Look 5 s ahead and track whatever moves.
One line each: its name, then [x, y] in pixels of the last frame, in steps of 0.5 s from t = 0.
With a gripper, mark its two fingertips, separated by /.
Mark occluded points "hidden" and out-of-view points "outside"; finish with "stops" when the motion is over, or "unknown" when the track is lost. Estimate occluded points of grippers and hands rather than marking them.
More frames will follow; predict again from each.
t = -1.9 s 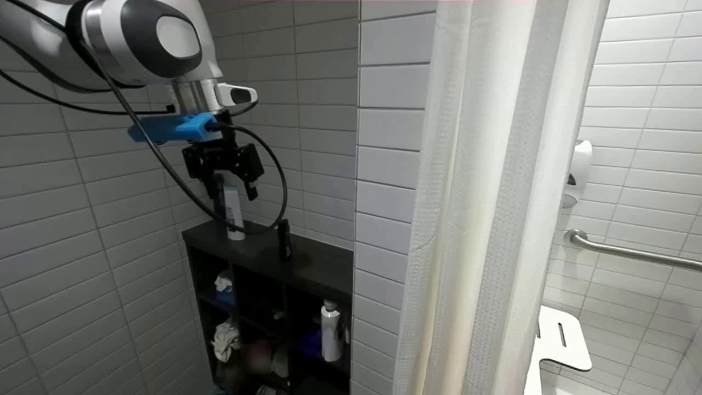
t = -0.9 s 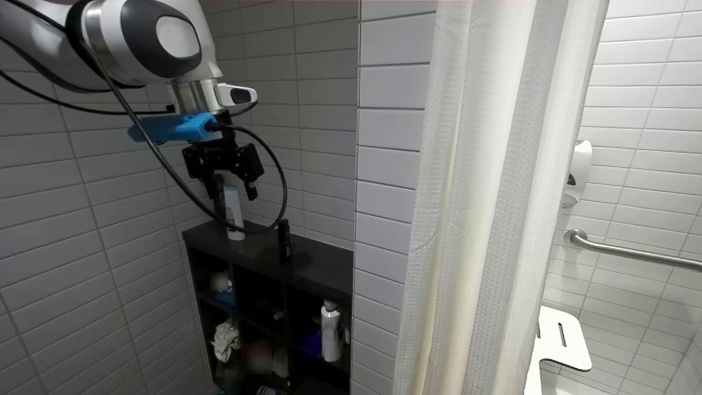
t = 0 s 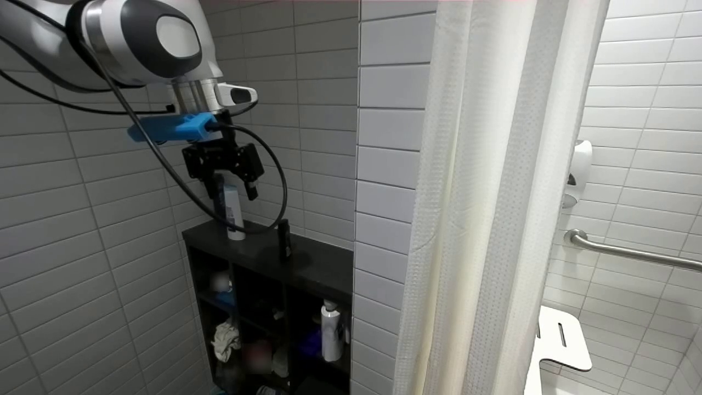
gripper: [254, 201]/[219, 200] [254, 201]/[219, 200] [258, 203]/[223, 202] [284, 206]/[247, 208] [294, 197]/[256, 203] [291, 195]/[254, 200] [295, 198]/[258, 203] [299, 185]/[263, 191] [302, 174]/[267, 180] [300, 177]/[265, 183] [275, 191]/[240, 197]

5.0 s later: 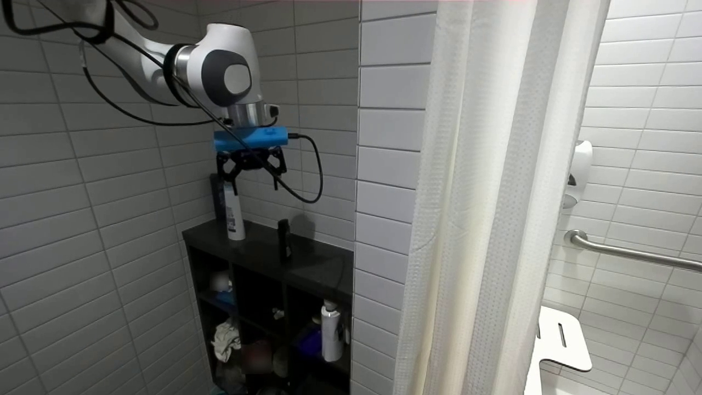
gripper: [275, 191]/[240, 197] [288, 197]/[254, 202] [292, 195]/[261, 200] [284, 194]/[252, 195] [281, 198]/[249, 196] [281, 205]/[250, 201] [284, 210]/[253, 205] [284, 210]/[253, 205] [288, 208]/[259, 205] [292, 210]/[264, 207] [296, 216]/[267, 214]

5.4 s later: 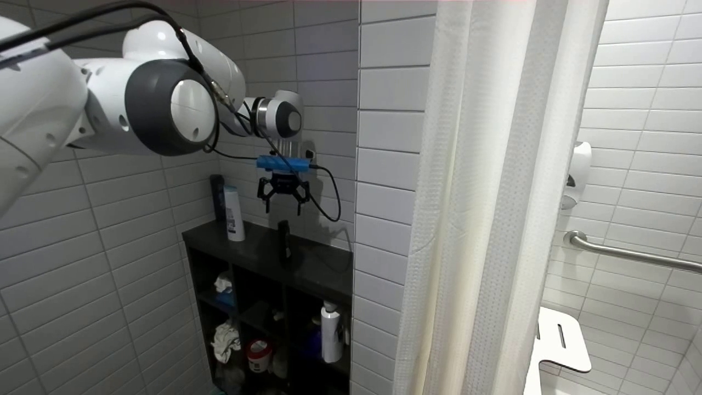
gripper: [298, 215]/[269, 213] [295, 218]/[267, 216] [294, 219]/[265, 217] [304, 217]/[276, 219] [311, 215]/[282, 220] [316, 209]/[290, 216] [313, 201]/[289, 209] [305, 197]/[281, 203] [298, 204]/[273, 207] [298, 210]/[271, 211] [298, 213]/[271, 212]

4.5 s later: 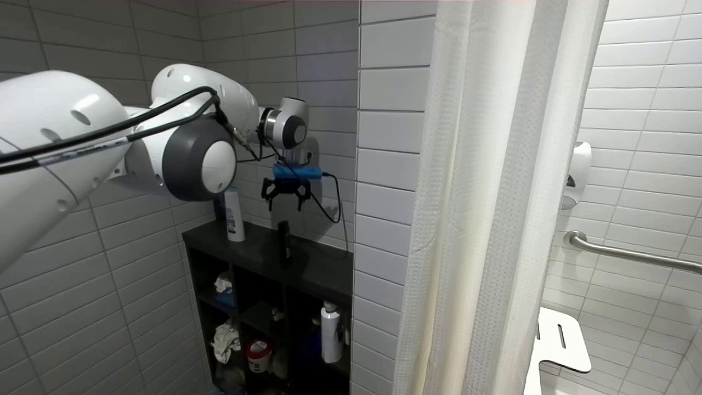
gripper: [298, 210]/[271, 211] [298, 213]/[271, 212] [299, 214]/[272, 213] [299, 215]/[272, 213] [306, 220]/[279, 219] [300, 225]/[273, 224] [299, 229]/[272, 228] [300, 230]/[273, 230] [300, 233]/[282, 234] [294, 236]/[292, 236] [296, 236]/[293, 236]

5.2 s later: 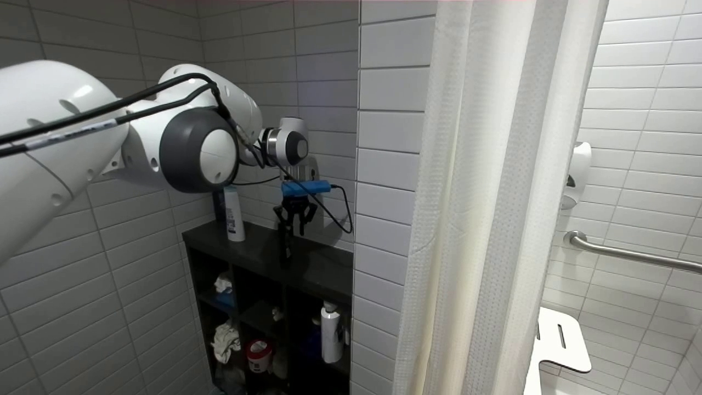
gripper: [301, 235]/[293, 236] [312, 228]/[291, 234] [298, 203]/[273, 210] [299, 205]/[273, 213] [299, 206]/[273, 214] [298, 207]/[273, 214] [298, 207]/[273, 214] [298, 207]/[273, 214] [299, 207]/[274, 214] [294, 214]/[269, 221] [294, 217]/[268, 224]

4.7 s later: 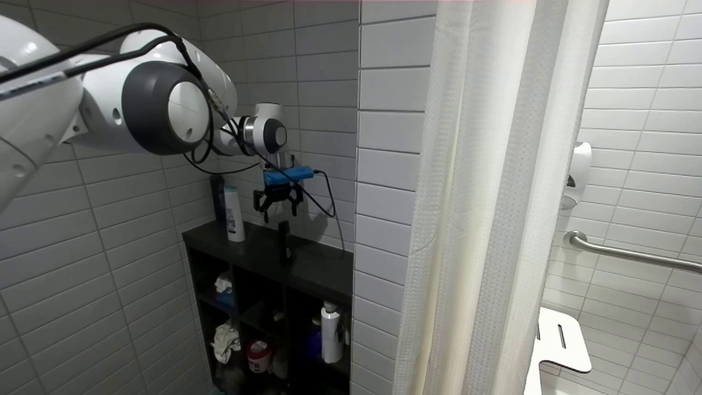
gripper: [294, 216]/[268, 222] [294, 218]/[269, 224] [295, 219]/[270, 225] [294, 222]/[269, 228] [294, 224]/[268, 230] [292, 232]/[278, 235] [287, 235]/[286, 235] [292, 233]/[282, 235] [291, 224]/[270, 229] [282, 220]/[257, 223] [281, 221]/[254, 223]

